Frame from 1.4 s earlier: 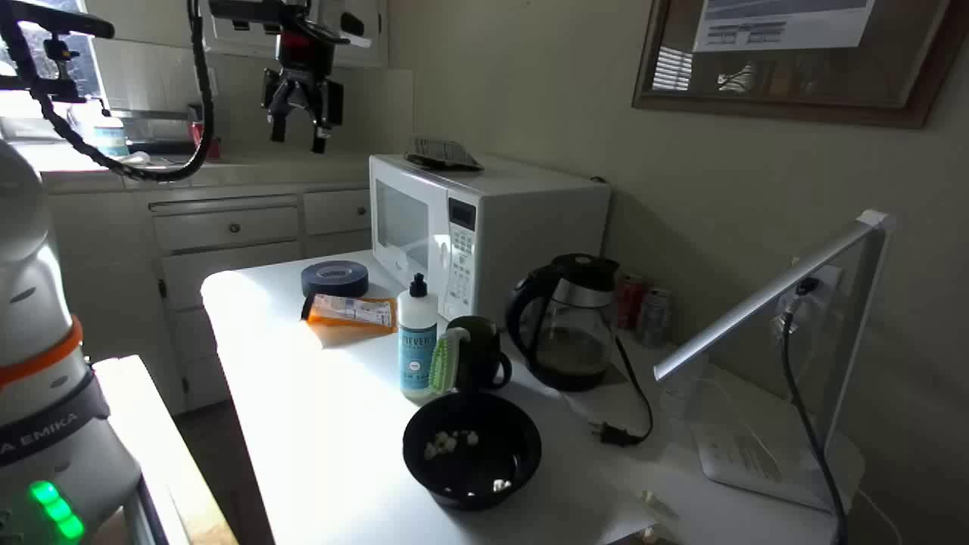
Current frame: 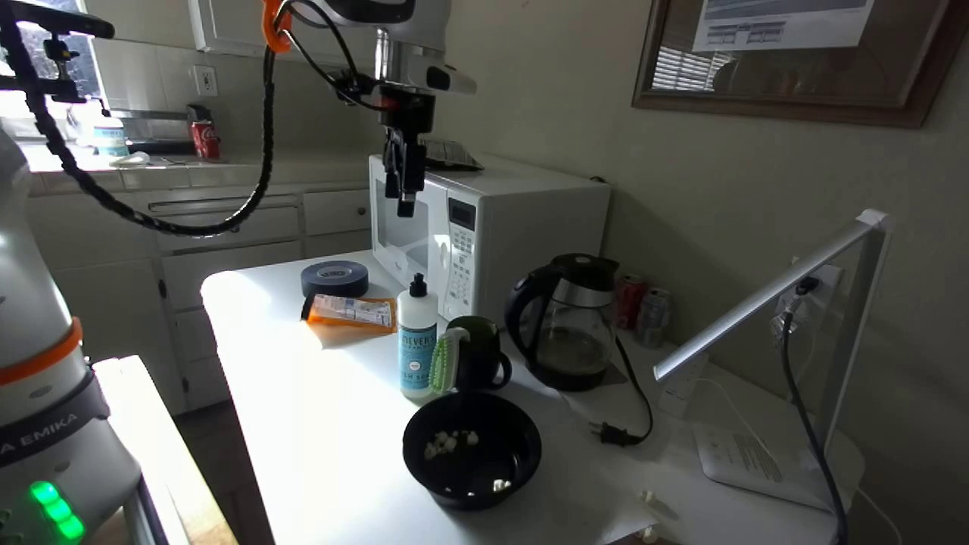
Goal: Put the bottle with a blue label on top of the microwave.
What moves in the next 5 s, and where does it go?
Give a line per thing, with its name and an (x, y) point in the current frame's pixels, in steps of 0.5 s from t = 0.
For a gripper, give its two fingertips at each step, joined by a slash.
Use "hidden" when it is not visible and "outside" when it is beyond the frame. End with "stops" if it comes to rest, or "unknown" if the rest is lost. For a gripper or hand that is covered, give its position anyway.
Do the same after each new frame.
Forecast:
white bottle with blue label: (418, 342) (418, 342) (418, 342) (418, 342) (419, 342) (403, 265) (391, 229) (417, 120) (444, 67) (472, 64) (494, 82)
gripper: (406, 214)/(392, 197) (405, 237)/(397, 220) (418, 285)/(411, 262) (417, 297)/(413, 279) (419, 297)/(417, 289) (409, 230)/(403, 224) (388, 172)/(380, 168) (409, 70)/(399, 71) outside (474, 6)/(463, 7) (501, 37)/(492, 37)

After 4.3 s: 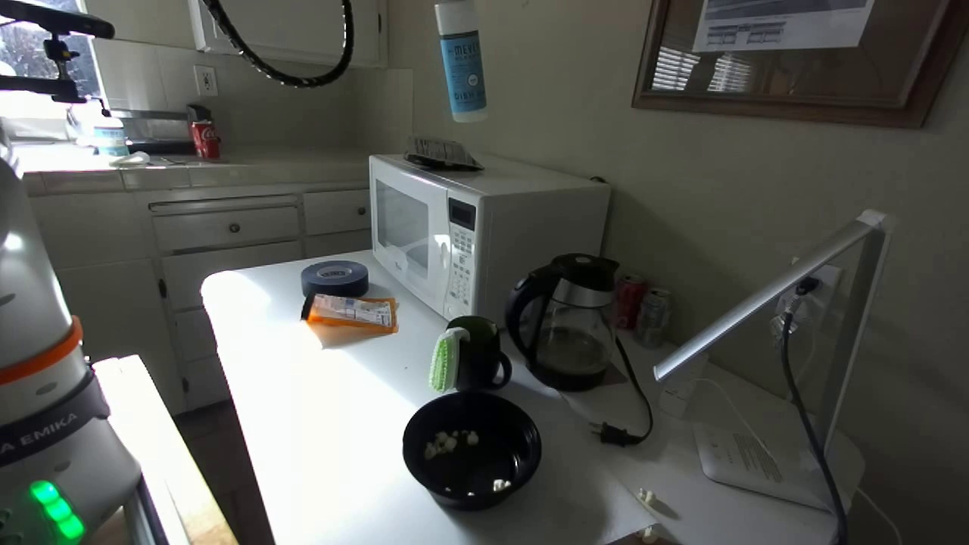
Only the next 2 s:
white bottle with blue label: (462, 58) (492, 76) (494, 95) (495, 114) (495, 133)
gripper: outside (496, 22)/(486, 23) (505, 63)/(496, 63) (502, 86)/(494, 85) (506, 80)/(490, 79)

